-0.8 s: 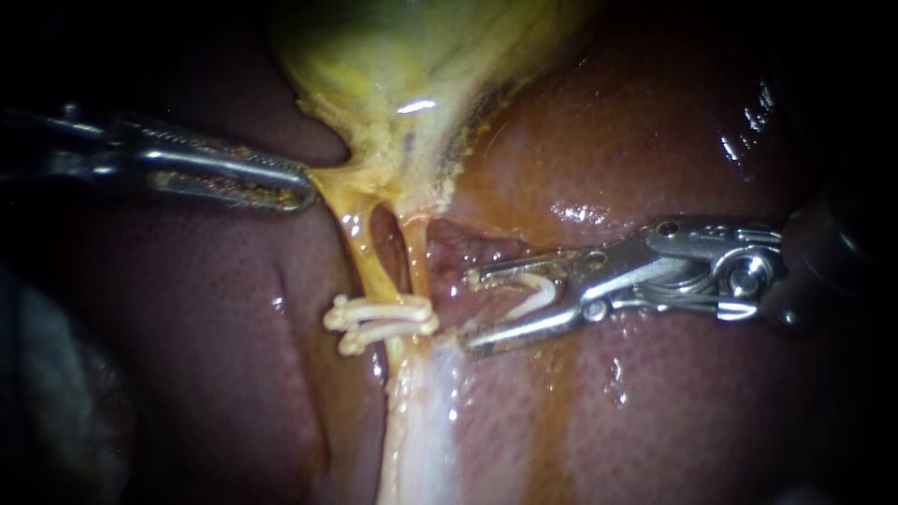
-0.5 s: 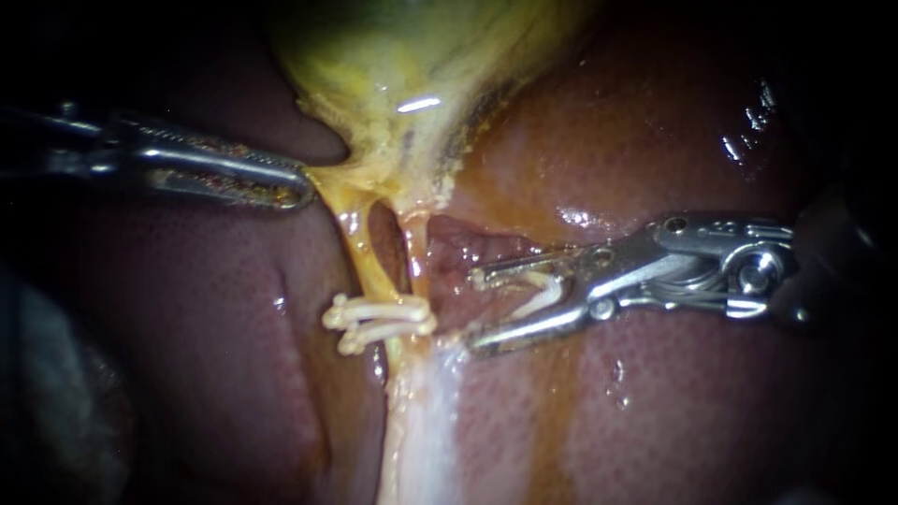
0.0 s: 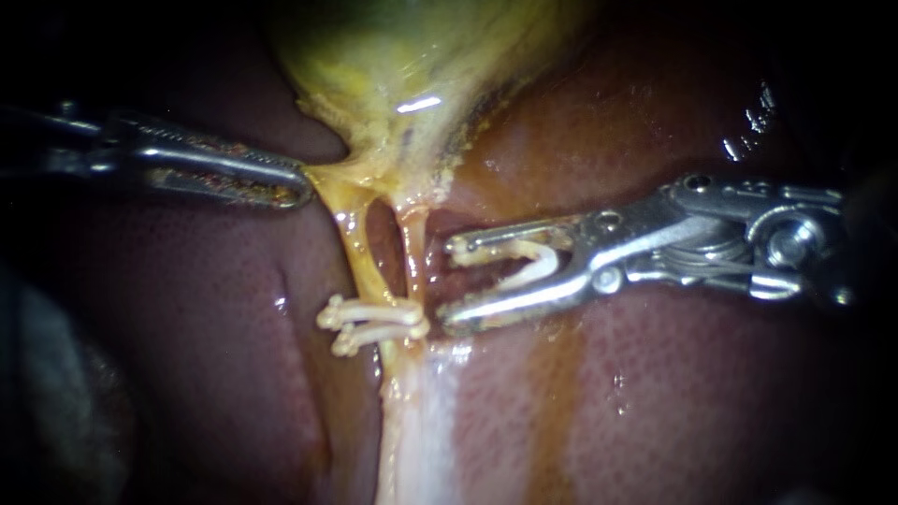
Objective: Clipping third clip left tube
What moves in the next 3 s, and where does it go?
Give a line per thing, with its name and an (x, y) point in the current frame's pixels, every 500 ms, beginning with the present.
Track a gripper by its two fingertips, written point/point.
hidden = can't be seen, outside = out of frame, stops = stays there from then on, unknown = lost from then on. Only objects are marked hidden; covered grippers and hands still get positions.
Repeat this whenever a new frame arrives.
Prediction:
white surgical clip: (502, 272) (441, 254) (414, 250) (362, 254) (345, 229) (343, 223) (341, 217)
right gripper: (449, 247)/(438, 321) (390, 230)/(377, 297) (373, 227)/(355, 290) (323, 227)/(302, 293) (296, 206)/(272, 261) (292, 207)/(277, 244) (287, 209)/(282, 228)

